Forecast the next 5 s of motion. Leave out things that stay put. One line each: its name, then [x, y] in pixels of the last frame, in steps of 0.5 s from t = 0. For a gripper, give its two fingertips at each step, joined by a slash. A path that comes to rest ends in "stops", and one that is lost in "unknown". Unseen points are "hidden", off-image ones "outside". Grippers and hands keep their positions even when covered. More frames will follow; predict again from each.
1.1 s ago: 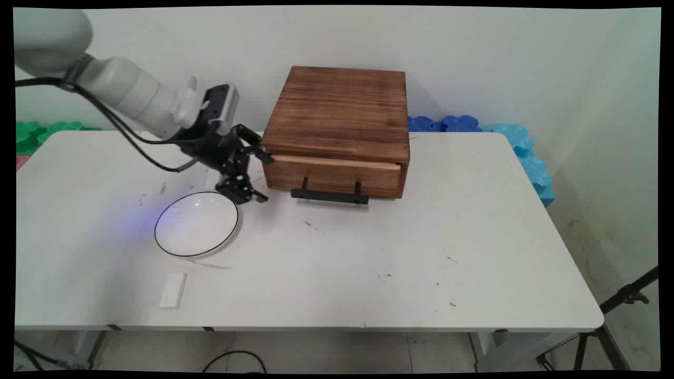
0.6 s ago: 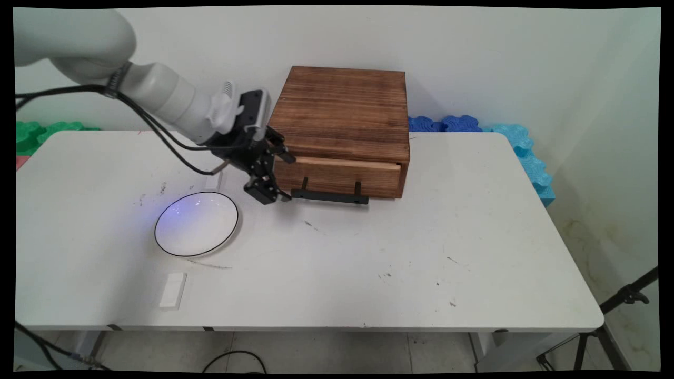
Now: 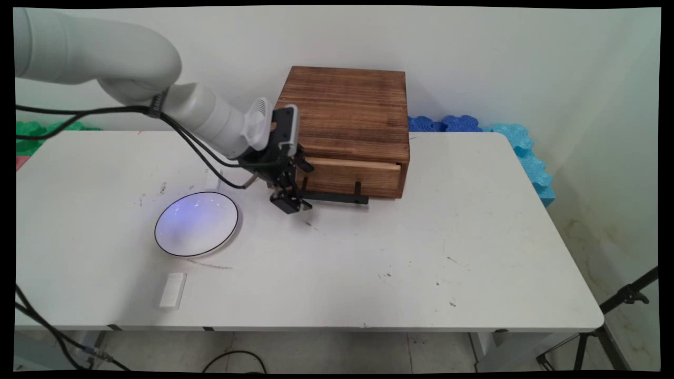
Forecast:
wooden drawer with black handle: [338, 140] [338, 140] [338, 140] [338, 140] [338, 141] [337, 148] [335, 160] [334, 174] [332, 187] [330, 198] [328, 208]
table knife: hidden hidden hidden hidden hidden hidden hidden [337, 161] [337, 166] [335, 174] [334, 181]
silver fork: hidden hidden hidden hidden hidden [337, 165] [336, 173] [335, 187] [332, 200] [330, 211] [329, 220]
black robot gripper: [313, 168]/[311, 207] [323, 176]/[322, 214] [329, 182]/[330, 220] [332, 188]/[334, 225] [333, 195]/[335, 231] [332, 203]/[334, 241] [331, 218]/[332, 256] [328, 235]/[330, 275] [326, 252]/[327, 294] [322, 267]/[323, 312] [318, 279]/[320, 328]

